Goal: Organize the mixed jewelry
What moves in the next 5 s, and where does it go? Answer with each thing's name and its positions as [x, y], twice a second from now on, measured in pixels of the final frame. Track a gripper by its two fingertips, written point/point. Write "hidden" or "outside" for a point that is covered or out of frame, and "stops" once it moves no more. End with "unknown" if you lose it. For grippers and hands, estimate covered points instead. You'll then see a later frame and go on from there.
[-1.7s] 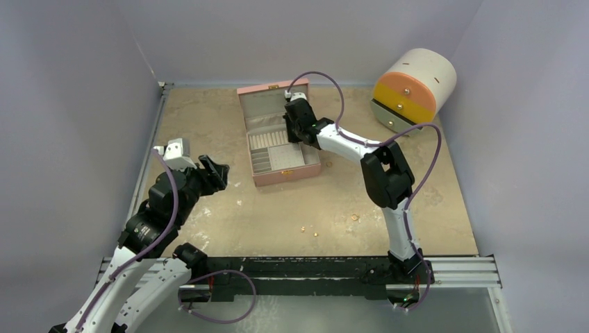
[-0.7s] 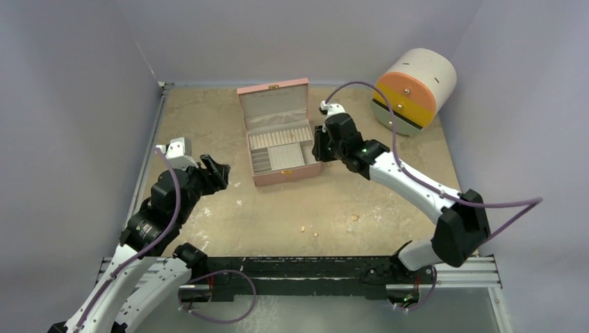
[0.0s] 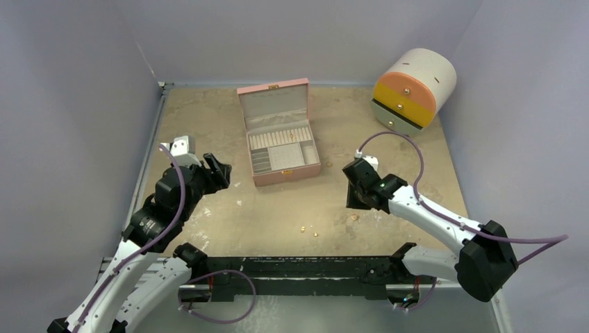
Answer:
gold ring: [355, 217] [355, 217] [355, 217] [355, 217] [354, 217] hidden hidden [293, 183] [285, 182] [277, 180] [274, 178]
robot's left gripper: [211, 169]/[229, 166] [212, 169]/[230, 166] [212, 169]/[230, 166] [212, 169]/[230, 166] [212, 169]/[230, 166] [215, 170]/[233, 167] [233, 173]/[250, 171] [259, 180]/[270, 178] [267, 178]/[274, 176] [270, 177]/[275, 176] [272, 177]/[274, 176]
robot's right gripper: [349, 203]/[356, 204] [354, 214]/[360, 215] [355, 215]/[361, 216] [357, 214]/[360, 215] [358, 215]/[359, 215] [358, 212]/[358, 212] [338, 191]/[338, 191] [304, 180]/[304, 180] [285, 181]/[285, 181] [278, 176]/[278, 176] [276, 177]/[276, 177]

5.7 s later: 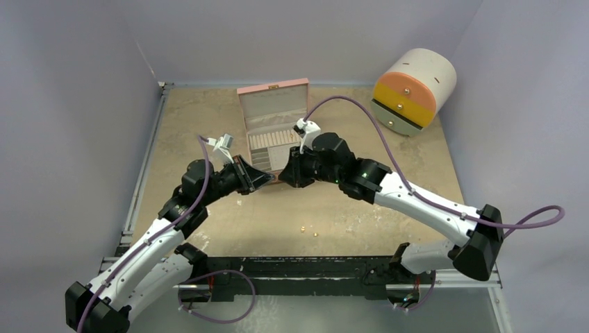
gold ring: [275, 178] [280, 177] [282, 176] [283, 174] [283, 173] [283, 173] [281, 168] [279, 155] hidden hidden hidden
robot's left gripper: [273, 176]/[274, 176] [279, 174]/[279, 174] [281, 174]/[281, 174] [280, 171]/[280, 171] [282, 171]/[282, 171] [282, 171]/[282, 171] [277, 167]/[280, 169] [240, 162]/[253, 163] [211, 169]/[227, 166] [207, 171]/[224, 168] [205, 171]/[222, 168]
robot's right gripper: [279, 176]/[282, 175] [283, 181]/[290, 177] [291, 168]/[295, 164] [286, 173]/[288, 169] [284, 172]/[285, 169] [284, 171]/[284, 171] [284, 168]/[284, 168] [283, 150]/[283, 150] [289, 136]/[290, 136] stops

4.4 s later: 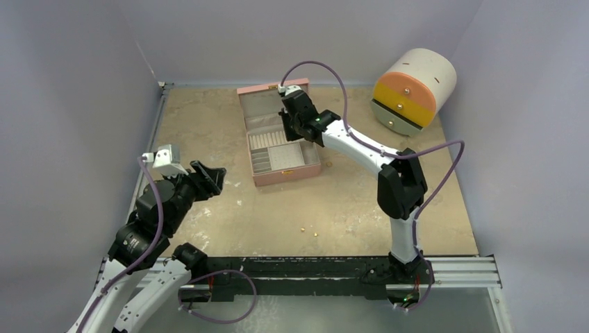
robot's right gripper: [289, 133]/[289, 133] [286, 135]/[286, 135] [286, 136]/[286, 136] [285, 138]/[285, 138] [283, 138]/[287, 137] [288, 123]/[296, 122] [320, 138]/[328, 137] [338, 157]/[345, 157] [331, 159]/[338, 160] stops

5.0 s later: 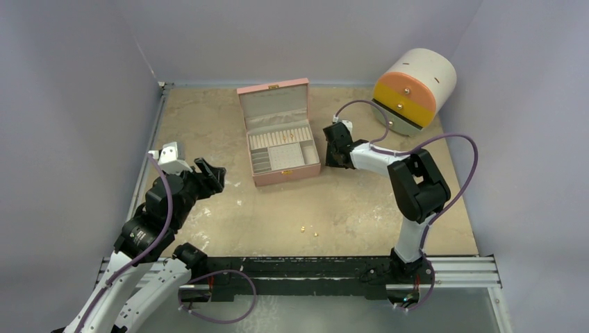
thin gold ring: hidden hidden hidden hidden [332, 190] [313, 181] [294, 184] [282, 185] stops
robot's left gripper: [205, 172]/[224, 168] [205, 172]/[224, 168] [206, 172]/[224, 168] [209, 173]/[227, 170] [226, 174]/[242, 172] [257, 179]/[268, 178] [273, 184]/[280, 184] [278, 188]/[282, 188] stops
robot's right gripper: [330, 162]/[334, 162] [332, 163]/[334, 163] [335, 175]/[335, 175] [338, 194]/[338, 194] [335, 187]/[335, 187] [317, 176]/[317, 176] [295, 183]/[295, 183] [284, 181]/[284, 181] [281, 184]/[281, 184] [281, 185]/[281, 185] [284, 187]/[290, 176]

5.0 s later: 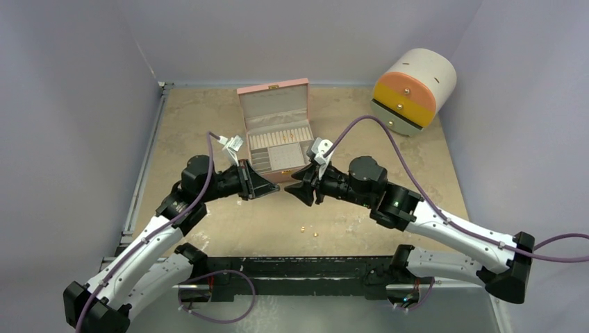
thin gold ring: [281, 189] [280, 181] [280, 179] [279, 179] [279, 179] [278, 179] [279, 176] [286, 160] hidden hidden hidden
robot's left gripper: [278, 187]/[279, 187] [276, 179]/[277, 179] [277, 178]/[277, 178] [277, 178]/[277, 178] [277, 178]/[277, 178] [277, 178]/[277, 179] [270, 174]/[273, 176] [238, 166]/[250, 168] [213, 169]/[228, 168] [204, 171]/[221, 169] [200, 171]/[217, 168]
robot's right gripper: [284, 187]/[290, 176] [288, 181]/[293, 173] [282, 181]/[283, 176] [281, 178]/[281, 175] [280, 178]/[280, 176] [279, 176]/[279, 176] [281, 176]/[281, 176] [290, 158]/[290, 158] [288, 146]/[288, 146] [278, 140]/[278, 140] [276, 138]/[276, 138]

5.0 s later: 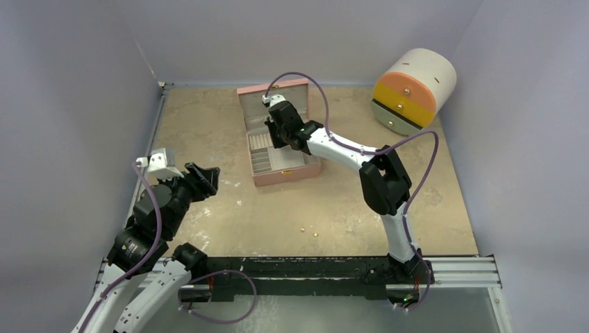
robot's right gripper: [276, 138]/[276, 138] [276, 135]/[276, 135] [277, 136]/[277, 136] [277, 138]/[277, 138] [277, 138]/[277, 138] [277, 141]/[284, 139] [290, 152]/[298, 150] [302, 188]/[310, 185] [314, 222]/[322, 219] [321, 231]/[328, 228] [315, 233]/[321, 231]

